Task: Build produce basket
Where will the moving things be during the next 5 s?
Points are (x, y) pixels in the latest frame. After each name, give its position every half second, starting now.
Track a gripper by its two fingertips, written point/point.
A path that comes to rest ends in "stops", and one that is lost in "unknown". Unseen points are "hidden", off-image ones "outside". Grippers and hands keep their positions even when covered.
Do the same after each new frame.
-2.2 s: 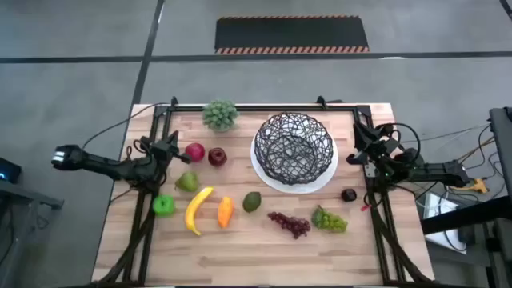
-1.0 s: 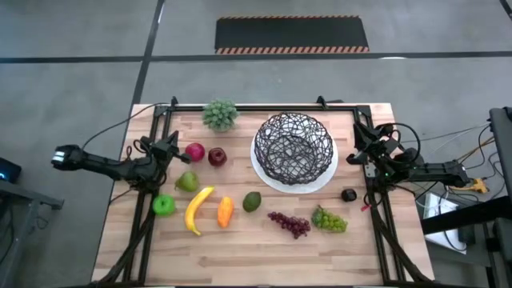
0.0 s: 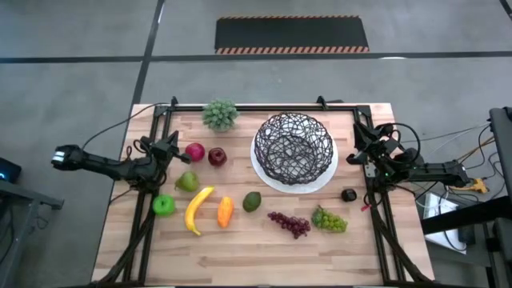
robot's left gripper: (179, 132)/(179, 132) (179, 132)/(179, 132) (179, 132)/(179, 132) (180, 133)/(180, 133) (189, 134)/(189, 134) (192, 137)/(192, 137) (198, 138)/(198, 138) (210, 142)/(210, 142) (235, 156)/(235, 156) (234, 196)/(234, 196) (239, 206)/(239, 206)
robot's right gripper: (348, 125)/(350, 124) (348, 125)/(350, 124) (348, 125)/(350, 124) (348, 125)/(350, 124) (337, 132)/(338, 131) (337, 135)/(337, 133) (337, 136)/(338, 134) (341, 134)/(342, 132) (339, 138)/(339, 135) (329, 146)/(329, 143) (314, 156)/(314, 153)

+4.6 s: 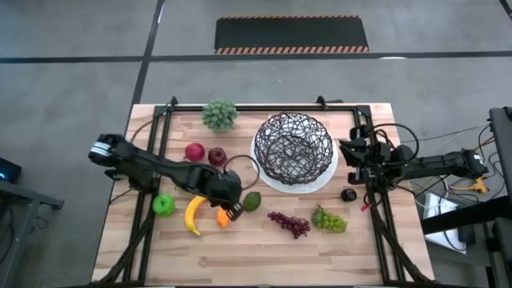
orange oblong fruit: (226, 211) (226, 211) (226, 211) (226, 211) (226, 211) (226, 212) (227, 215) (226, 215) (245, 192) (269, 157) (276, 146)
robot's left gripper: (235, 201)/(235, 201) (237, 211)/(237, 211) (227, 205)/(227, 205) (223, 205)/(231, 209) (220, 204)/(229, 209) (221, 205)/(235, 212) (220, 209)/(234, 216) (225, 211)/(231, 215) (248, 190)/(252, 198) (276, 153)/(278, 162) (286, 137)/(290, 145)
robot's right gripper: (330, 148)/(330, 145) (309, 158)/(309, 155) (304, 159)/(303, 156) (296, 171)/(296, 168) (285, 179)/(284, 176) (286, 180)/(285, 177) (285, 178)/(284, 175) (285, 179)/(284, 176) (299, 181)/(298, 178) (306, 185)/(305, 182) (307, 186)/(305, 183)

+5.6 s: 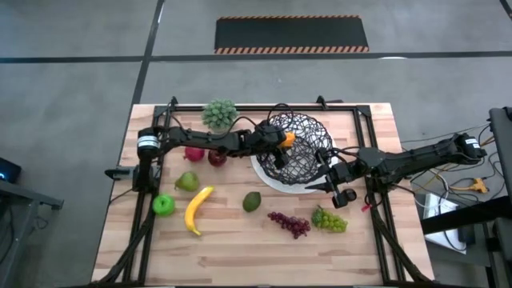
orange oblong fruit: (281, 141) (280, 143) (282, 152) stops
robot's left gripper: (286, 138)/(290, 146) (284, 136)/(290, 146) (282, 134)/(288, 145) (270, 156)/(273, 170) (254, 166)/(256, 182) (240, 155)/(243, 171) (226, 148)/(230, 164) (211, 131)/(219, 146) (202, 130)/(210, 144) stops
robot's right gripper: (306, 186)/(305, 183) (306, 186)/(305, 183) (306, 187)/(305, 184) (305, 186)/(304, 183) (296, 184)/(295, 181) (278, 185)/(277, 182) (260, 179)/(260, 177) (247, 168)/(247, 166) (230, 158)/(230, 155) (220, 152)/(220, 150) (210, 156)/(214, 143)

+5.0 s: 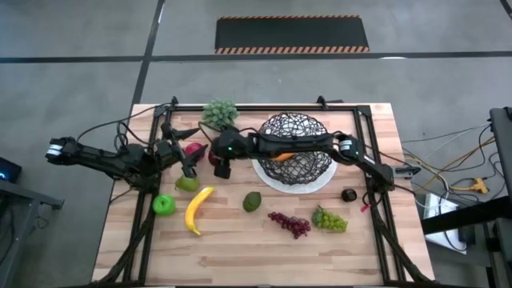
dark red apple: (218, 157) (218, 157) (218, 157) (218, 157) (218, 157) (226, 152) (241, 144) (255, 136) (276, 129) (292, 126) (292, 131)
robot's right gripper: (210, 156)/(214, 143) (213, 159)/(218, 141) (212, 161)/(217, 143) (212, 161)/(217, 143) (213, 161)/(218, 145) (214, 160)/(218, 147) (221, 150)/(226, 136) (247, 140)/(255, 126) (272, 139)/(281, 127) (283, 126)/(294, 118) (283, 129)/(294, 122)

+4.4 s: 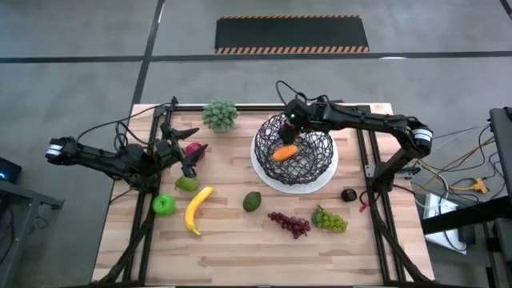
yellow banana: (194, 209) (194, 209) (194, 209) (194, 209) (194, 209) (194, 209) (194, 209) (194, 209) (194, 209) (196, 207) (211, 198)
robot's left gripper: (200, 129)/(207, 143) (200, 129)/(207, 143) (200, 129)/(207, 143) (200, 129)/(207, 143) (201, 130)/(209, 144) (211, 136)/(217, 150) (229, 162)/(233, 173) (207, 186)/(215, 196) (202, 190)/(209, 201) (204, 192)/(209, 199) (207, 195)/(210, 199)
robot's right gripper: (284, 127)/(295, 118) (282, 127)/(293, 120) (283, 131)/(295, 125) (282, 131)/(296, 123) (283, 132)/(297, 121) (279, 164)/(287, 145) (285, 179)/(290, 157) (286, 181)/(290, 160) stops

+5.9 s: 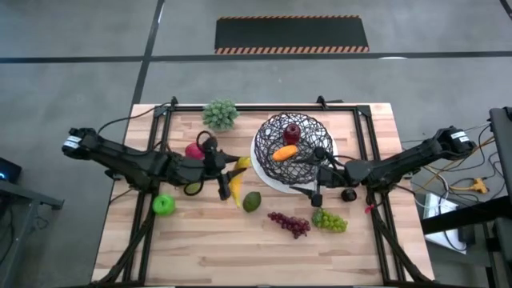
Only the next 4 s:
yellow banana: (238, 179) (259, 171) (271, 158) (273, 143) (272, 139) (272, 139) (271, 140) (270, 140) (275, 144)
robot's left gripper: (244, 159)/(246, 167) (263, 153)/(265, 161) (274, 140)/(278, 148) (278, 125)/(281, 132) (277, 121)/(281, 128) (277, 125)/(280, 131) (276, 124)/(279, 131) stops
robot's right gripper: (290, 185)/(291, 163) (305, 170)/(308, 148) (320, 163)/(324, 141) (324, 165)/(328, 142) stops

